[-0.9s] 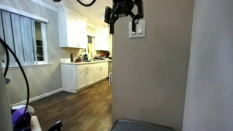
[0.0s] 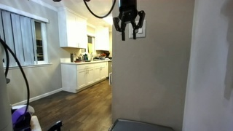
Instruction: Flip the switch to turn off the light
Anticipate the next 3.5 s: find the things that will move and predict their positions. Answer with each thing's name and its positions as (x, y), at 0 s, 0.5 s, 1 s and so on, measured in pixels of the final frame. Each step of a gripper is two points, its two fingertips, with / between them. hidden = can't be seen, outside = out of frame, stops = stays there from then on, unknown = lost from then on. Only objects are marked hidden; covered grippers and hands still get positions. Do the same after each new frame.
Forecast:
black robot gripper: (123, 40)/(135, 39) (128, 38)/(136, 37) (134, 36)/(138, 35) (138, 34)/(139, 34) (140, 35)/(141, 34) (140, 35)/(142, 35) (140, 38)/(142, 37) (140, 40)/(142, 40)

